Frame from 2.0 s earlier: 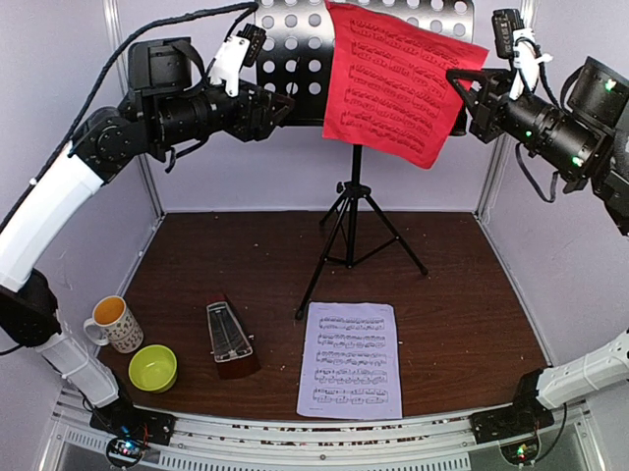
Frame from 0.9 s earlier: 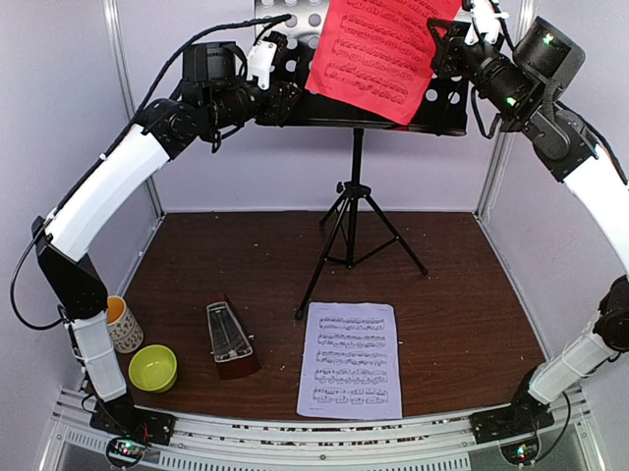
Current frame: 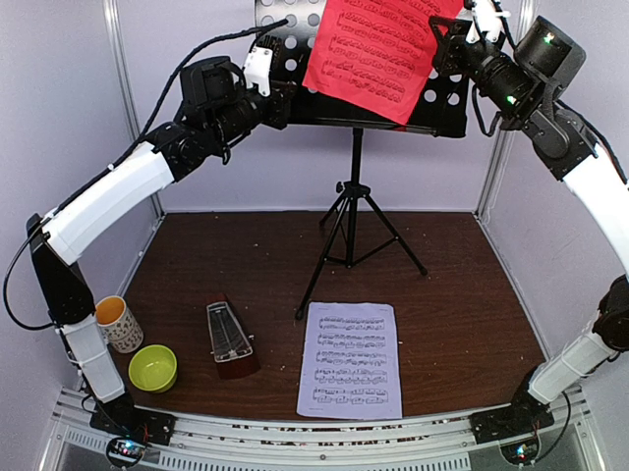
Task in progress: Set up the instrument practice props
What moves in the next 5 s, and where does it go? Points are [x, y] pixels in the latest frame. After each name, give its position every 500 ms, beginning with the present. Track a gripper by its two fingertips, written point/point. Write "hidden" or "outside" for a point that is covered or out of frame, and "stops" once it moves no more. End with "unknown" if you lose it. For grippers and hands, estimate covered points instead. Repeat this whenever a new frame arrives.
red music sheet: [375, 39] [374, 31] [353, 27] [329, 36] [320, 49] [312, 62] [311, 65] [310, 54] [310, 48] stops
robot's left gripper: [294, 89]/[295, 90] [295, 90]/[296, 90] [298, 90]/[298, 90] [299, 90]/[300, 91] [300, 92]/[301, 92] [298, 92]/[303, 94] [285, 79]/[310, 91] [269, 25]/[299, 35] [269, 7]/[299, 15] [263, 16]/[296, 23] [224, 21]/[261, 28]
robot's right gripper: [433, 20]/[433, 20] [432, 14]/[433, 14] [409, 7]/[410, 7] [373, 16]/[374, 16] [348, 28]/[357, 23] [337, 28]/[366, 13] [332, 27]/[379, 6] [355, 28]/[410, 8] [394, 65]/[448, 47] [410, 69]/[463, 56] [436, 82]/[485, 77]

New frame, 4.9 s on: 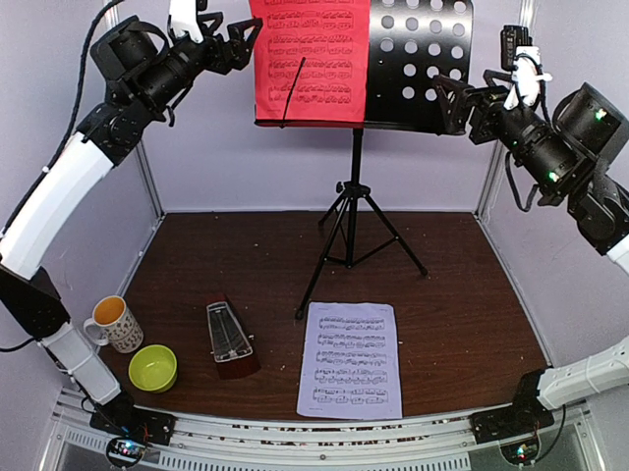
white music sheet: [351, 360] [351, 360] [351, 360] [351, 360] [351, 358] [354, 354] [358, 352] [373, 328] [399, 291] [413, 277] [421, 250]
robot's left gripper: [225, 18]/[263, 25] [248, 139]/[276, 156] [289, 290]/[306, 313] [299, 339]/[313, 355] [305, 349]/[319, 363] [314, 346]/[328, 359] [316, 345]/[330, 359] [311, 329]/[330, 348] [314, 283]/[335, 308] [342, 275]/[357, 304] [367, 247]/[374, 260]
robot's right gripper: [434, 79]/[484, 73] [439, 170]/[478, 163] [403, 290]/[433, 286] [396, 335]/[419, 339] [383, 339]/[402, 346] [370, 333]/[380, 342] [371, 321]/[380, 330] [394, 302]/[394, 302] [437, 278]/[437, 278] [460, 270]/[460, 270] [473, 241]/[473, 240]

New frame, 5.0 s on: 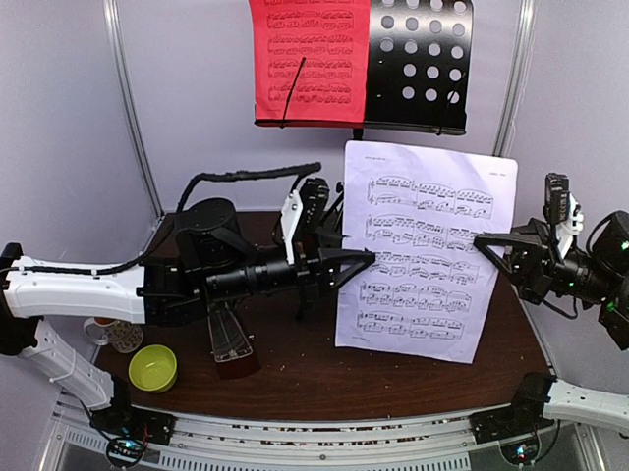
white music sheet: [422, 248] [415, 170] [390, 69] [380, 53] [377, 50] [379, 45] [385, 47] [399, 50] [407, 48] stops
robot's left gripper: [367, 245]/[373, 256] [368, 158]/[368, 158] [342, 46]/[342, 46] [343, 36]/[343, 36] [345, 37]/[345, 37] [344, 32]/[344, 32] [351, 36]/[351, 36] [370, 49]/[370, 49] [372, 42]/[372, 42] [367, 44]/[367, 44] [372, 47]/[372, 47]
robot's right gripper: [474, 238]/[474, 238] [482, 175]/[485, 171] [476, 74]/[492, 80] [475, 76]/[495, 90] [451, 82]/[464, 95] [451, 87]/[451, 88] [444, 84]/[444, 85] [440, 83]/[441, 83] stops

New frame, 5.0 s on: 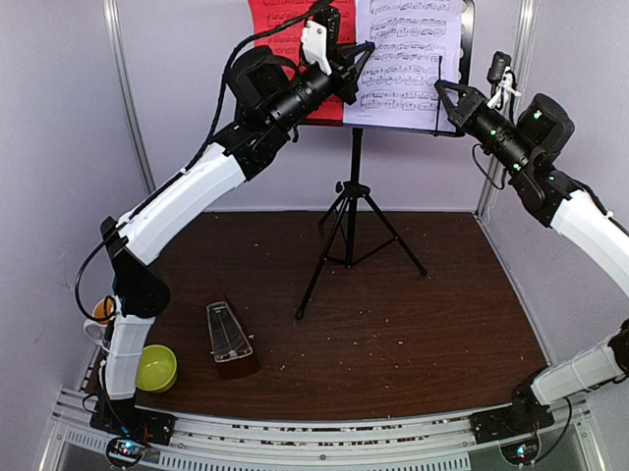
robot's left gripper: [372, 47]/[372, 47] [376, 47]/[377, 47] [372, 45]/[381, 50] [368, 50]/[386, 60] [320, 21]/[359, 37] [283, 45]/[326, 58] [242, 102]/[283, 113] [225, 139]/[265, 150] [207, 170]/[247, 181] [188, 257]/[225, 261] [203, 298]/[246, 303]
robot's right gripper: [437, 83]/[438, 84] [436, 83]/[437, 83] [436, 83]/[437, 84] [434, 78]/[443, 84] [450, 67]/[464, 76] [457, 66]/[473, 78] [432, 28]/[448, 41] [374, 21]/[397, 34] [378, 15]/[405, 30] [423, 56]/[454, 65] [436, 140]/[464, 141]

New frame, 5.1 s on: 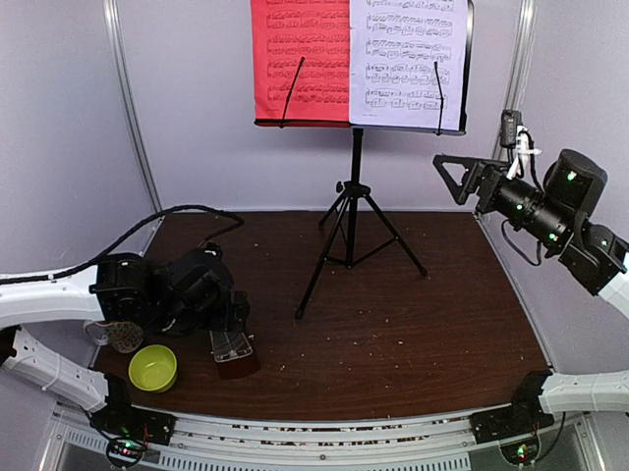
red-brown metronome: [231, 339] [238, 338] [287, 337] [317, 332] [320, 332] [320, 332] [320, 332] [321, 332] [329, 331] [356, 333] [354, 336]
robot's left gripper: [204, 306]/[248, 309] [217, 315]/[245, 315] [271, 309]/[298, 312] [308, 296]/[343, 298] [296, 278]/[342, 280] [236, 273]/[275, 268] [212, 276]/[251, 267] [207, 281]/[246, 272] [211, 284]/[252, 280] [248, 302]/[282, 319] [282, 324]/[305, 357]
robot's right gripper: [436, 159]/[464, 161] [442, 183]/[469, 186] [443, 193]/[469, 195] [435, 212]/[462, 215] [419, 243]/[448, 250] [352, 269]/[394, 275] [304, 288]/[354, 286] [305, 300]/[348, 298] [320, 298]/[347, 298] [356, 300]/[378, 297] [356, 304]/[370, 294]

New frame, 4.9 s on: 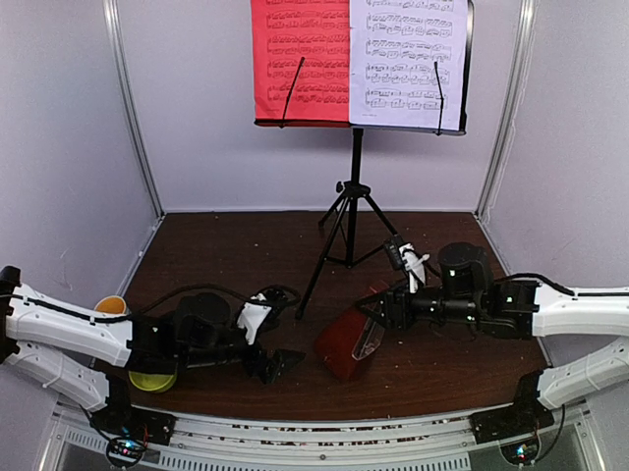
red-brown metronome: [354, 336] [353, 336] [354, 335] [354, 336] [357, 330] [364, 325] [355, 321] [332, 325] stops
robot's left gripper: [280, 323]/[303, 355] [295, 337]/[313, 381] [308, 337]/[329, 381] [309, 337]/[330, 375] [311, 339]/[324, 363] [270, 312]/[303, 340] [246, 305]/[284, 322] [239, 304]/[276, 320] [241, 306]/[277, 323] [279, 307]/[318, 327] [308, 300]/[354, 309]
robot's right gripper: [357, 303]/[372, 295] [363, 308]/[371, 291] [363, 304]/[371, 289] [361, 305]/[370, 291] [362, 300]/[372, 287] [369, 289]/[388, 283] [349, 288]/[375, 287] [327, 290]/[354, 294] [308, 291]/[350, 301] [362, 262]/[400, 273] [398, 267]/[429, 276]

